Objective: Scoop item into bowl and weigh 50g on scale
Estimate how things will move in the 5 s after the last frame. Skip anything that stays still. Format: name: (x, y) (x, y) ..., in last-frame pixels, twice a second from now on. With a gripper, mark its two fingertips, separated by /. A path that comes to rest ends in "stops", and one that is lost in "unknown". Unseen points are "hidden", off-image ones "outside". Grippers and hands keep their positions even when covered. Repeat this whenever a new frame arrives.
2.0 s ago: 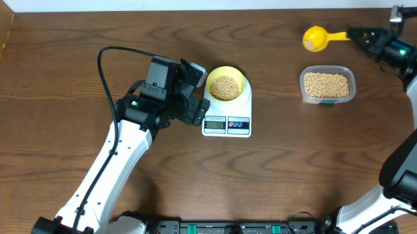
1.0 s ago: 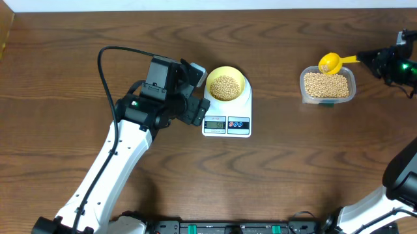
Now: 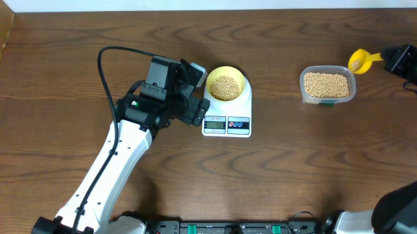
yellow measuring scoop: (365, 60) (359, 59) (349, 63) (347, 62) (348, 62) (340, 68) (338, 72) (337, 75) (334, 82) (333, 85) (334, 88)
robot's right gripper: (387, 50)/(387, 50) (373, 47)/(373, 47) (358, 51)/(358, 51) (350, 51)/(350, 51) (353, 51)/(353, 51) (349, 54)/(349, 54) (350, 62)/(350, 62) (351, 65)/(351, 65) (347, 70)/(347, 70) (340, 65)/(349, 78) (334, 64)/(356, 89)

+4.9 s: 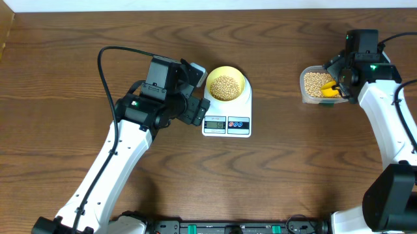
robot's right gripper: (335, 65)/(354, 88) (327, 68)/(355, 86) (318, 87)/(352, 89) (317, 104)/(352, 99) (322, 108)/(356, 101) (325, 98)/(360, 90) (325, 82)/(361, 76) (322, 82)/(358, 78) (325, 75)/(362, 72) stops

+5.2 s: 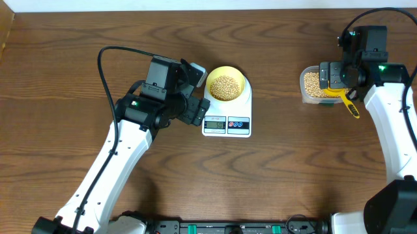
robot's left gripper: (183, 92)/(208, 106) (183, 92)/(208, 106) (183, 92)/(208, 106) (183, 92)/(208, 106) (183, 92)/(208, 106) (183, 92)/(208, 106) (183, 92)/(208, 106) (183, 92)/(208, 106) (182, 95)/(207, 109) (180, 102)/(204, 116) (180, 113)/(204, 128)

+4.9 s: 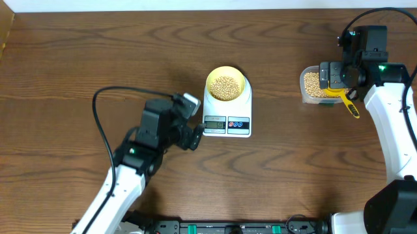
robot's left gripper: (181, 110)/(204, 125) (177, 120)/(201, 136) (165, 126)/(191, 138) (142, 127)/(171, 133) (129, 131)/(158, 132) (127, 131)/(156, 132) (126, 131)/(156, 131) (129, 133)/(157, 133) (132, 137)/(160, 136) (134, 140)/(161, 139) (131, 135)/(158, 134)

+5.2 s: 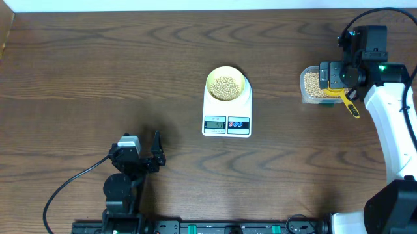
robot's right gripper: (325, 74)/(362, 72) (325, 74)/(362, 72) (325, 74)/(362, 72) (325, 74)/(362, 72) (325, 74)/(362, 72) (325, 74)/(362, 72) (325, 74)/(362, 72) (325, 74)/(363, 72) (334, 70)/(375, 68) (327, 67)/(374, 62) (331, 91)/(381, 86)

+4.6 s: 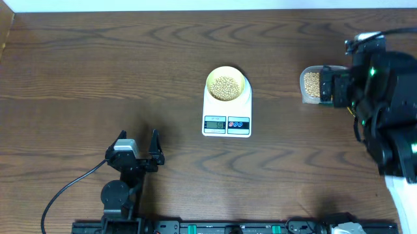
robot's right gripper: (325, 70)/(373, 64) (330, 94)/(380, 91) (334, 109)/(382, 111) (329, 121)/(373, 125) (322, 127)/(363, 130) (319, 128)/(360, 129) (321, 128)/(362, 129) (315, 127)/(353, 128) (313, 129)/(351, 130) (319, 129)/(357, 131) (319, 130)/(358, 130)

